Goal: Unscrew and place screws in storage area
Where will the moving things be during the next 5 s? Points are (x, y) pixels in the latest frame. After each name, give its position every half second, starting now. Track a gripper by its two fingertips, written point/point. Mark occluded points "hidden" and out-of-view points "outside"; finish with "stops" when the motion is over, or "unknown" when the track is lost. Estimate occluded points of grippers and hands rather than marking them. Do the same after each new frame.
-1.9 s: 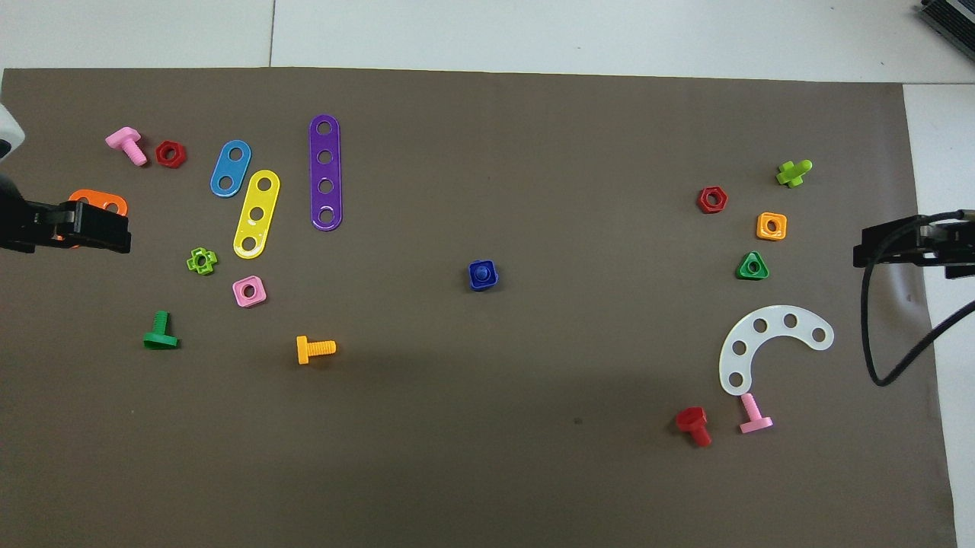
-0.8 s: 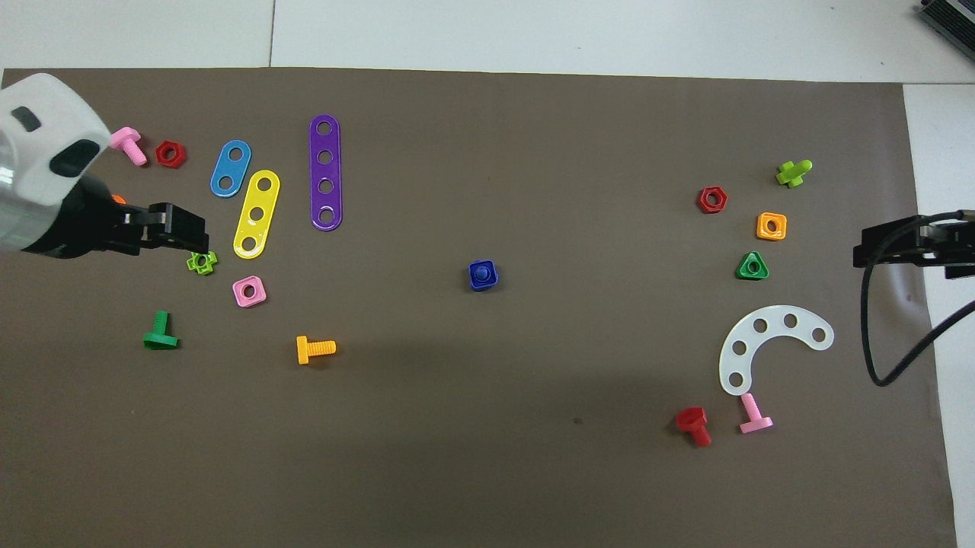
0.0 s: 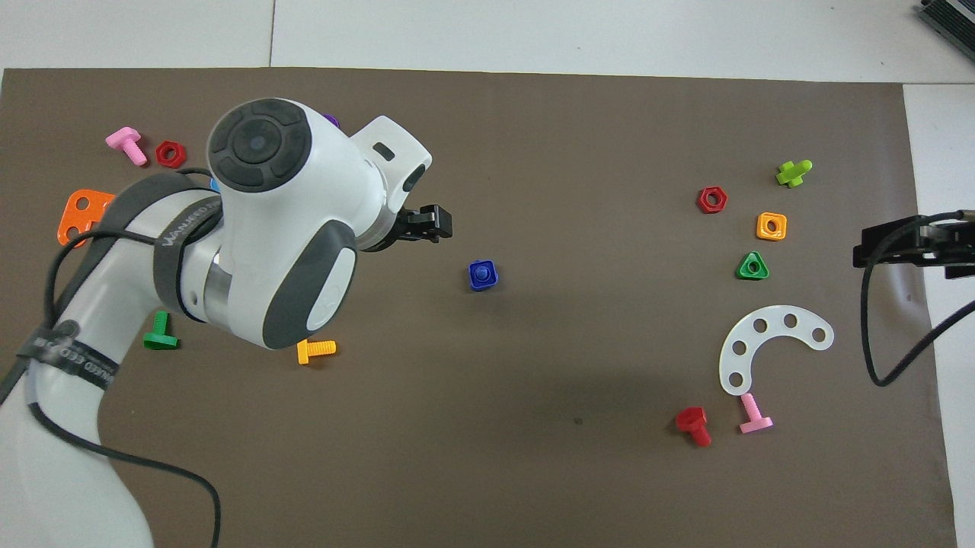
robot's left gripper: (428, 231)/(363, 236) (490, 249)/(433, 248) (499, 255)/(445, 252) (504, 265)/(451, 261) (504, 268)/(454, 265) (500, 269)/(458, 266) (498, 272)/(457, 269) (500, 275)/(459, 273) (500, 274)/(463, 275) stops

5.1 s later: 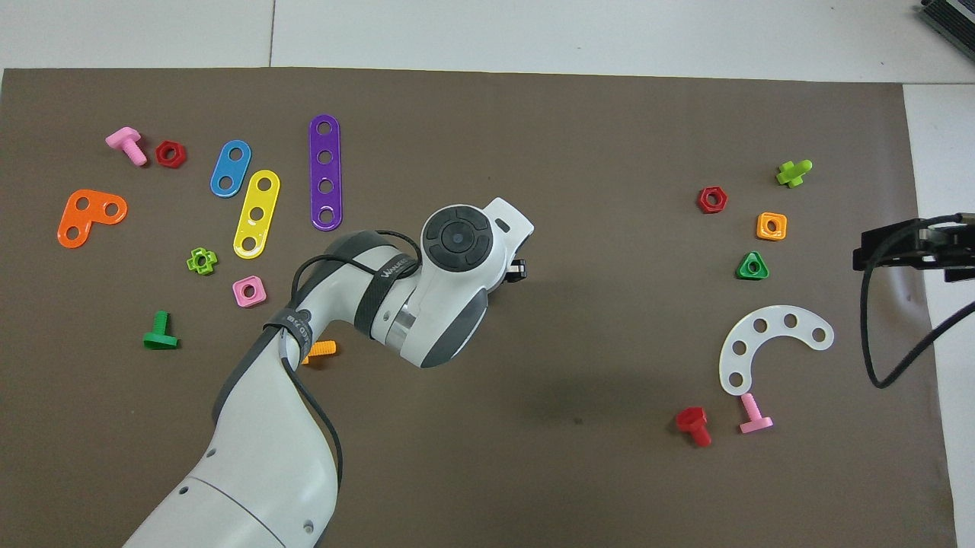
blue square nut: hidden hidden (454, 234) (354, 209) (316, 250) (315, 267) stops
blue screw: hidden hidden (481, 276) (481, 276) (481, 276) hidden hidden hidden hidden (620, 229) (710, 245)
robot's left gripper: (495, 275)/(468, 277) (494, 271)/(466, 273) (457, 232)/(428, 237) (348, 214)/(318, 215) (324, 253)/(296, 251) (324, 261)/(289, 258) (288, 226)/(231, 226) (198, 218)/(135, 222) (146, 223)/(70, 225) (126, 223)/(43, 225) (130, 226)/(47, 228)
robot's right gripper: (948, 270)/(861, 260) (948, 271)/(861, 260) (948, 270)/(861, 260) (798, 238)/(720, 231) (558, 241)/(499, 232) (507, 269)/(454, 266) (500, 273)/(464, 272) (492, 275)/(473, 275) (499, 265)/(488, 264) (653, 211)/(641, 211) (718, 243)/(706, 243)

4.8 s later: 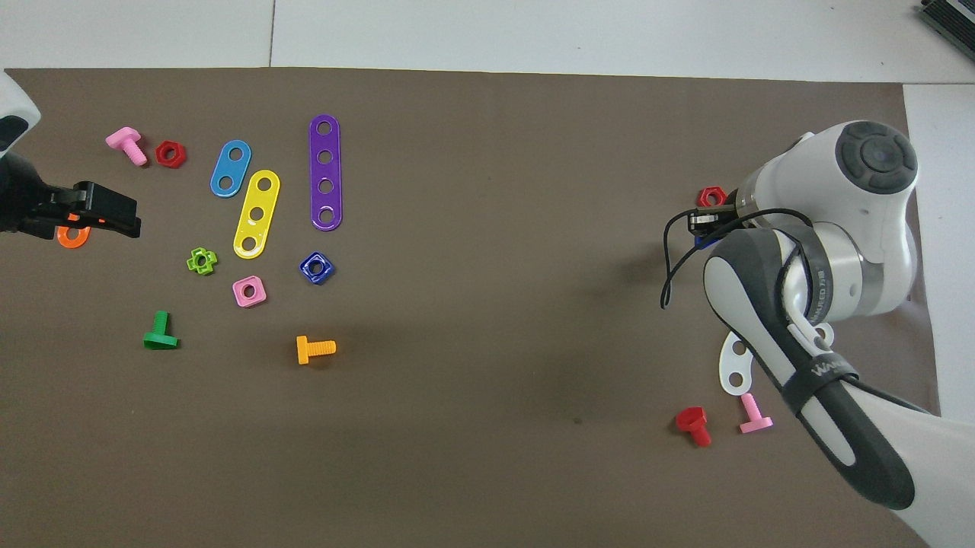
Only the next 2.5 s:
blue screw: (707, 236) (716, 265) stops
robot's right gripper: (716, 232)/(704, 232) (723, 260)/(712, 260) (745, 246)/(708, 246) (835, 218)/(768, 210) (940, 264)/(855, 253) (937, 267)/(853, 256)

